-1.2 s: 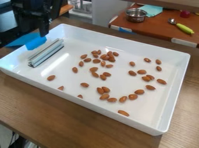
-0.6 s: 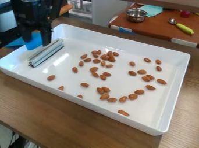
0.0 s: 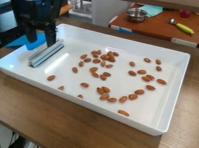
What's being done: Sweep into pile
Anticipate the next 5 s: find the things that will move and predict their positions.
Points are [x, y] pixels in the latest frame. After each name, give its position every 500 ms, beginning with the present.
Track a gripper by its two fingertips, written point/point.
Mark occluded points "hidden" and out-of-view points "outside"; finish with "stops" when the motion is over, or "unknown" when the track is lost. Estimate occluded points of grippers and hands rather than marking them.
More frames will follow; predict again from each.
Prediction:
silver aluminium bar: [46, 53] [47, 53] [49, 56] [45, 58] [49, 63] [57, 68] [71, 75] [90, 82] [116, 93] [135, 101] [102, 59]
brown almonds: [113, 74] [113, 74] [113, 74] [113, 74] [113, 74] [114, 74] [116, 75] [119, 77] [127, 83] [135, 90] [136, 91]
black robot gripper: [32, 42]/[51, 47] [39, 51]/[56, 57] [42, 53]/[52, 57] [36, 56]/[45, 59] [39, 61]/[48, 65] [48, 67]/[57, 71] [63, 74]/[73, 78] [82, 80]/[92, 85] [107, 91]/[118, 96] [126, 97]/[139, 102] [93, 56]/[104, 59]

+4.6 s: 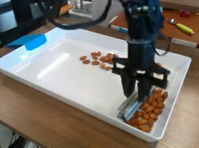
silver aluminium bar: [137, 101] [98, 57] [76, 49] [75, 52] [81, 55] [94, 61] [110, 67] [131, 76] [136, 76] [111, 58] [68, 52]
brown almonds: [136, 91] [136, 91] [136, 91] [136, 91] [136, 91] [138, 92] [142, 94] [150, 96] [155, 99] stops
black robot gripper: [128, 97]/[141, 102] [88, 54]/[100, 57] [68, 46]/[78, 50] [68, 49]/[77, 53] [74, 53]/[83, 56] [88, 58]/[97, 62] [104, 63]/[114, 68] [124, 72]/[134, 77] [128, 73]/[138, 78] [102, 56]/[112, 60] [59, 50]/[67, 53]

